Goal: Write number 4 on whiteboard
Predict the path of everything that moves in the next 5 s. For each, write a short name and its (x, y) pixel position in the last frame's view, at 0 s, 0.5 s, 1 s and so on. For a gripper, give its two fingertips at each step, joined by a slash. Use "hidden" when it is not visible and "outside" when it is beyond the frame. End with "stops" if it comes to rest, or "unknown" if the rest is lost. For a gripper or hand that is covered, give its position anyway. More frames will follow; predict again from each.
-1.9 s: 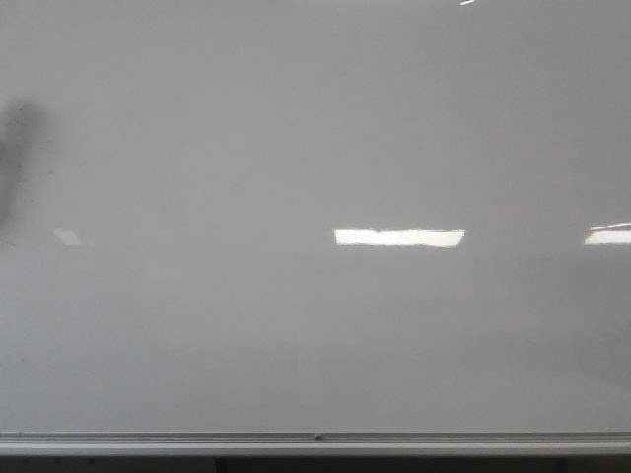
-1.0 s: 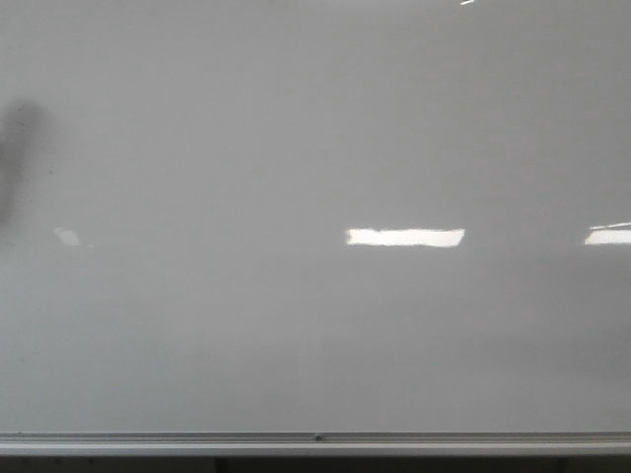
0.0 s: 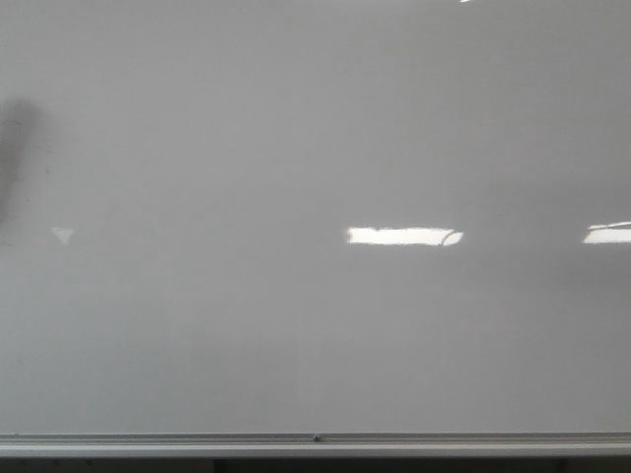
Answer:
tape-wrapped whiteboard marker: hidden hidden hidden hidden hidden hidden (0, 123) (69, 166) (161, 235) (164, 253) (170, 250)
robot's left gripper: outside outside outside outside outside outside/(6, 197) outside (35, 193)/(44, 199) (115, 285)/(108, 295) (101, 312)/(87, 325) (110, 307)/(97, 320)
robot's right gripper: outside outside outside outside outside outside outside outside outside outside (444, 52)/(450, 75)

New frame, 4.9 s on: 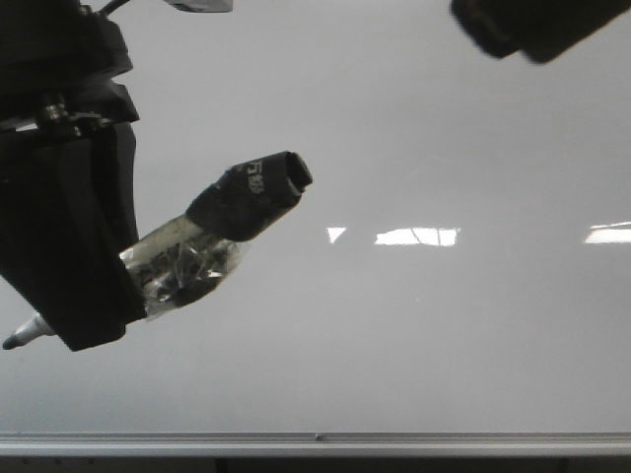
tape-wrapped whiteboard marker: (169, 250) (174, 247) (183, 246) (225, 239) (413, 178) (547, 92) (510, 14) (479, 42) (459, 87) (493, 95) (564, 47)
robot's left gripper: (109, 307)/(96, 320) (115, 304)/(102, 317) (143, 292)/(133, 304) (174, 270)/(160, 293) (210, 232)/(197, 285) (204, 256)/(204, 257) stops
robot's right gripper: outside/(503, 25) (262, 162)/(303, 157) (241, 207)/(265, 203) (262, 212)/(278, 208) (512, 176)/(520, 175) outside outside (513, 11)/(533, 14) (461, 89)/(479, 91) (530, 85)/(548, 89) outside/(620, 2)

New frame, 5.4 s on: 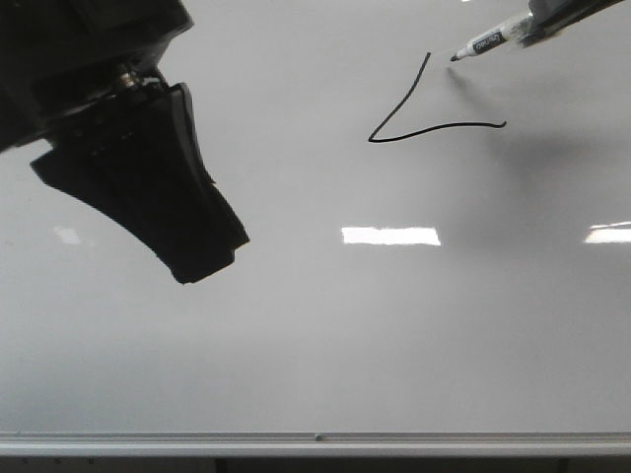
tape-wrapped whiteboard marker: (517, 29) (510, 61) (496, 141) (404, 113) (320, 121) (290, 116) (215, 116) hidden hidden hidden hidden
robot's left gripper: (207, 255)/(207, 255) (207, 255)/(207, 255) (207, 255)/(207, 255) (251, 161)/(265, 205) (264, 168)/(268, 187) (262, 179)/(262, 186) (128, 173)/(134, 177) outside outside outside outside
robot's right gripper: (545, 10)/(563, 13) (539, 42)/(557, 45) (553, 166)/(571, 168) (459, 76)/(467, 85) (380, 72)/(389, 80) (370, 60)/(385, 71) outside outside outside stops

